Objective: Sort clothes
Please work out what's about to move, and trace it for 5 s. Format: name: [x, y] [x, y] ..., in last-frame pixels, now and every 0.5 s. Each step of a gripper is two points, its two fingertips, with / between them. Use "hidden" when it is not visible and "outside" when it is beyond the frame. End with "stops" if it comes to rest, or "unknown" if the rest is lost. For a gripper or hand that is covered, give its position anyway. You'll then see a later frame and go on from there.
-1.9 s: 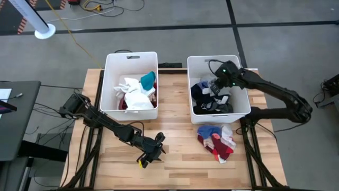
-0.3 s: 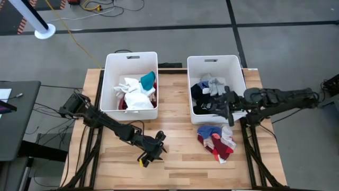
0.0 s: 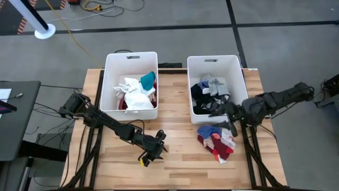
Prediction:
blue sock: [209, 131] [209, 131] [209, 131] [209, 131] [207, 132] [204, 133] [200, 137] [194, 143] [188, 149] [185, 152] [183, 152]
beige striped sock: [209, 143] [209, 143] [209, 143] [209, 143] [207, 144] [205, 146] [201, 150] [196, 155] [191, 160] [188, 162] [188, 162]
maroon and red sock: [222, 145] [222, 145] [222, 145] [222, 145] [221, 146] [219, 147] [215, 149] [211, 151] [208, 153] stops
maroon and red sock: [210, 148] [210, 148] [210, 148] [210, 148] [209, 149] [206, 151] [205, 154] [203, 159] [201, 163] stops
pale pink cloth: [227, 137] [227, 137] [227, 137] [226, 137] [225, 137] [222, 137] [216, 139] [208, 141] [200, 143] [197, 144] [197, 144]
robot's left gripper: [167, 152]/[163, 159] [168, 151]/[164, 158] [169, 149]/[166, 156] [169, 150]/[166, 156] [169, 150]/[166, 156] [169, 150]/[166, 156] [169, 150]/[166, 156] [172, 149]/[168, 156] [177, 150]/[174, 157] [180, 148]/[179, 153] [179, 153]/[179, 153]
robot's right gripper: [211, 126]/[209, 117] [208, 146]/[207, 138] [207, 147]/[208, 139] [207, 140]/[209, 133] [206, 139]/[208, 133] [205, 135]/[205, 134] [191, 152]/[191, 152] [186, 157]/[186, 157] stops

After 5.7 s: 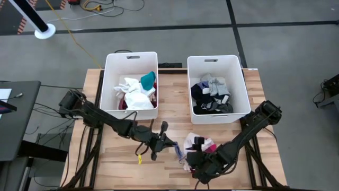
blue sock: [181, 152] [179, 145] [180, 143] [185, 128] [187, 114] [176, 105] [166, 95] [149, 86] [144, 84] [147, 95] [148, 102]
robot's left gripper: [176, 146]/[176, 146] [175, 141]/[175, 141] [176, 138]/[176, 138] [175, 129]/[174, 133] [159, 118]/[157, 127] [149, 130]/[145, 138] [144, 137]/[140, 146] [139, 144]/[135, 153] [137, 147]/[133, 156] [139, 148]/[135, 157] [145, 149]/[141, 159]
robot's right gripper: [185, 158]/[186, 148] [179, 150]/[181, 141] [176, 140]/[176, 139] [181, 129]/[181, 129] [192, 109]/[192, 109] [196, 90]/[196, 90] [167, 92]/[167, 91] [148, 83]/[148, 83] [140, 82]/[140, 82] [143, 90]/[144, 82] [154, 99]/[154, 87]

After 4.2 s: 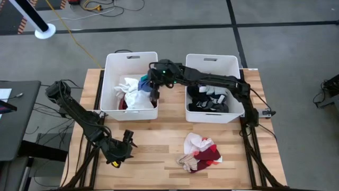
blue sock: [145, 85] [148, 102] stops
beige striped sock: [188, 162] [188, 162] [188, 162] [188, 162] [188, 162] [188, 162] [182, 163] [179, 163] [176, 163] [172, 163] [168, 163]
maroon and red sock: [207, 153] [207, 153] [207, 153] [207, 153] [207, 153] [207, 153] [198, 152] [193, 151] [190, 151] [185, 151] [181, 150]
maroon and red sock: [202, 165] [202, 165] [202, 165] [202, 165] [202, 165] [202, 165] [195, 165] [192, 164] [189, 164] [185, 164] [181, 164]
pale pink cloth: [197, 144] [197, 144] [197, 144] [197, 144] [197, 144] [196, 144] [188, 145] [184, 145] [181, 145] [177, 144] [173, 144]
robot's left gripper: [137, 148]/[134, 156] [141, 149]/[137, 158] [148, 148]/[144, 158] [153, 148]/[148, 158] [160, 153]/[155, 161] [163, 147]/[159, 155] [161, 146]/[157, 154] [159, 149]/[155, 158] stops
robot's right gripper: [143, 85]/[143, 82] [145, 92]/[145, 81] [166, 117]/[163, 105] [193, 158]/[188, 146] [202, 163]/[201, 152] [207, 159]/[208, 150] [198, 159]/[199, 150] [184, 153]/[185, 144] [196, 160]/[196, 150] [194, 158]/[195, 149] [184, 156]/[184, 147]

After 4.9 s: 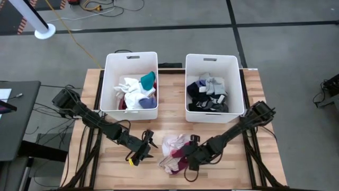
maroon and red sock: [182, 151] [177, 149] stops
robot's left gripper: [158, 148]/[153, 157] [159, 149]/[155, 158] [161, 157]/[156, 165] [161, 160]/[156, 168] [161, 154]/[157, 163] [161, 154]/[156, 162] [161, 154]/[156, 162] [161, 154]/[156, 162] [160, 154]/[157, 162] [161, 151]/[158, 160] [160, 162]/[155, 171]
robot's right gripper: [186, 157]/[186, 148] [177, 153]/[178, 144] [177, 158]/[177, 148] [178, 158]/[178, 148] [178, 158]/[178, 148] [179, 160]/[179, 150] [179, 161]/[179, 151] [179, 161]/[179, 151] [180, 163]/[180, 153] stops

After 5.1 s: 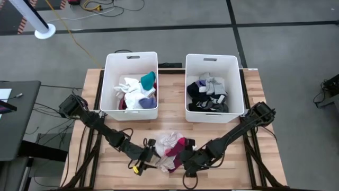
beige striped sock: [164, 163] [164, 163] [165, 163] [164, 161] [156, 150] [140, 128] [135, 104] [133, 96] [134, 92] [136, 92] [137, 95]
robot's left gripper: [161, 160]/[157, 169] [165, 159]/[163, 168] [164, 162]/[163, 163] [163, 160]/[163, 160] [154, 147]/[154, 147] [137, 123]/[137, 123] [131, 99]/[131, 99] [131, 91]/[131, 91] [131, 87]/[131, 87] [134, 87]/[134, 87] [135, 91]/[135, 91]

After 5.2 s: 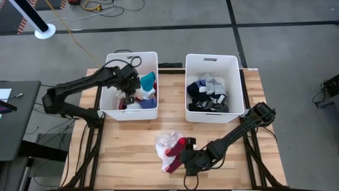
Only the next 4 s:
maroon and red sock: [176, 147] [176, 148] [176, 148] [176, 148] [171, 147] [167, 147] [165, 143] stops
robot's left gripper: [136, 92]/[136, 92] [137, 95]/[137, 98] [136, 86]/[136, 92] [131, 99]/[130, 105] [141, 122]/[138, 128] [146, 138]/[143, 144] [153, 142]/[148, 150] [158, 143]/[155, 151] [157, 146]/[157, 146]
robot's right gripper: [180, 161]/[181, 151] [177, 158]/[178, 149] [176, 156]/[177, 147] [176, 151]/[176, 148] [173, 151]/[173, 151] [165, 149]/[165, 149] [162, 144]/[162, 144] stops

